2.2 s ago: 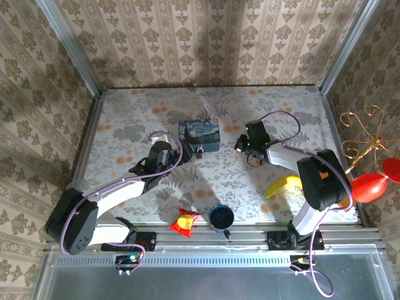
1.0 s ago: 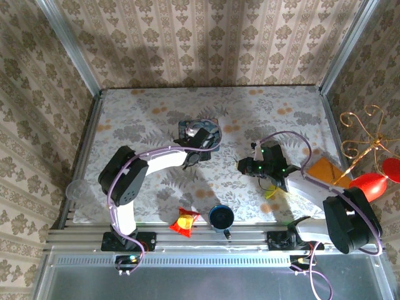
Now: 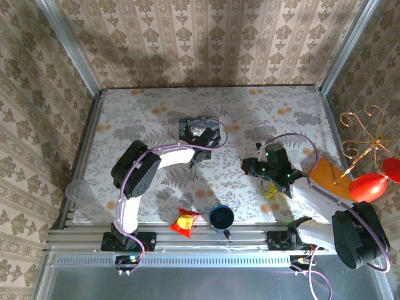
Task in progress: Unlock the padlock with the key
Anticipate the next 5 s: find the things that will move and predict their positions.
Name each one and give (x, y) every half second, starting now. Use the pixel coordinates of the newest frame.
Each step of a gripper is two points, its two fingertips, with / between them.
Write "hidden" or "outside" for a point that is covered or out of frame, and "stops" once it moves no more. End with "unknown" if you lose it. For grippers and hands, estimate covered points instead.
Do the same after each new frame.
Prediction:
small silver key: (241, 159) (241, 159) (238, 163) (231, 169) (224, 170) (218, 166) (215, 163) (216, 162) stops
robot's left gripper: (193, 150)/(204, 150) (195, 149)/(204, 149) (199, 149)/(204, 148) (207, 153)/(213, 151) (209, 154)/(214, 151) (210, 154)/(215, 151) (210, 154)/(215, 151) (210, 152)/(215, 149) (211, 153)/(216, 150) (208, 153)/(212, 149) (208, 153)/(212, 149)
robot's right gripper: (242, 164)/(242, 164) (242, 163)/(242, 163) (241, 167)/(241, 167) (232, 170)/(232, 170) (223, 173)/(223, 173) (219, 167)/(219, 167) (219, 165)/(219, 165) (219, 164)/(219, 164) stops

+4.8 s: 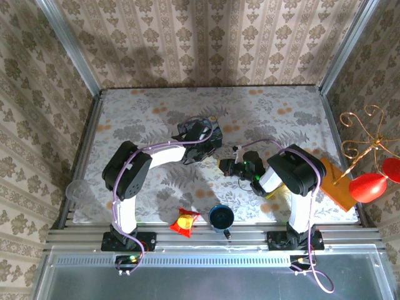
small black padlock: (209, 152) (210, 152) (211, 151) (211, 151) (212, 151) (212, 149) (213, 150) (215, 151) stops
robot's left gripper: (208, 152)/(212, 149) (208, 152)/(213, 149) (210, 150)/(214, 146) (211, 151)/(215, 147) (211, 150)/(216, 147) (211, 150)/(215, 146) (214, 150)/(218, 147) (215, 151)/(219, 147) stops

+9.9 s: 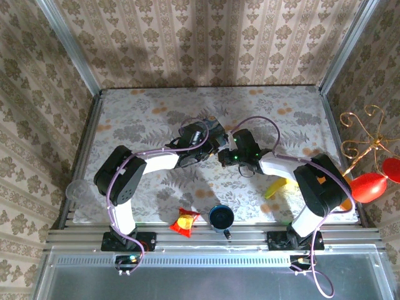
blue painted tin box: (203, 136) (203, 136) (203, 136) (204, 136) (201, 134) (199, 133) (195, 132) (194, 132) (196, 132) (203, 133) (211, 134)
small black padlock: (214, 149) (214, 149) (215, 149) (216, 148) (214, 146) (213, 146) (211, 146) (211, 146) (212, 146) (219, 148) (226, 151)
small silver key: (218, 153) (218, 153) (219, 153) (219, 151) (217, 149) (216, 149) (214, 150) (214, 150) (215, 149) (222, 150) (229, 155)
robot's left gripper: (215, 150)/(219, 146) (215, 150)/(219, 146) (216, 149)/(219, 145) (217, 148)/(220, 144) (215, 146)/(219, 142) (214, 145)/(217, 141) (213, 147)/(216, 143) (212, 147)/(215, 143) (212, 147)/(215, 143) (218, 149)/(221, 145) (224, 156)/(227, 152)
robot's right gripper: (219, 156)/(219, 156) (219, 155)/(219, 155) (220, 155)/(220, 155) (221, 153)/(221, 153) (218, 151)/(218, 151) (217, 150)/(217, 150) (216, 151)/(216, 151) (216, 151)/(216, 151) (216, 151)/(217, 152) (222, 152)/(225, 158) (235, 150)/(242, 156)

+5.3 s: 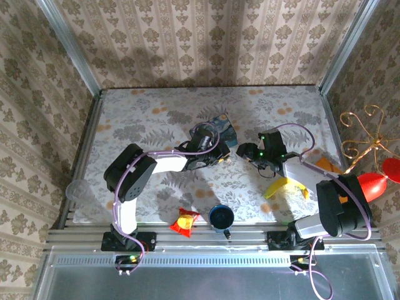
robot's left gripper: (225, 156)/(229, 152) (226, 155)/(230, 152) (227, 155)/(232, 151) (216, 162)/(231, 152) (191, 146)/(210, 140) (178, 140)/(199, 139) (183, 132)/(203, 133) (183, 130)/(204, 131) (183, 132)/(204, 131) stops
robot's right gripper: (238, 152)/(247, 158) (238, 151)/(247, 156) (236, 147)/(248, 153) (237, 142)/(249, 146) (234, 148)/(243, 150) (230, 148)/(237, 149) (227, 149)/(233, 150) (225, 149)/(230, 150) (225, 150)/(228, 151) stops

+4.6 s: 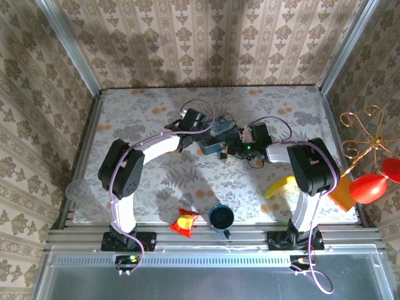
small black padlock: (223, 154) (223, 153) (223, 153) (223, 152) (223, 151) (223, 149) (223, 149) (224, 148) (225, 146) (226, 144) (227, 142)
small silver key: (224, 160) (222, 160) (222, 159) (223, 158) (223, 156) (223, 154) (223, 154) (224, 154) (227, 151) (230, 149) (230, 148)
robot's left gripper: (183, 134)/(204, 131) (183, 135)/(203, 132) (181, 138)/(201, 134) (180, 140)/(200, 136) stops
robot's right gripper: (227, 151)/(227, 151) (227, 151)/(227, 151) (227, 151)/(227, 151) (228, 150)/(228, 150) (228, 148)/(228, 148) (228, 146)/(228, 146) (229, 146)/(229, 146) (229, 146)/(229, 146) (231, 144)/(231, 144) stops

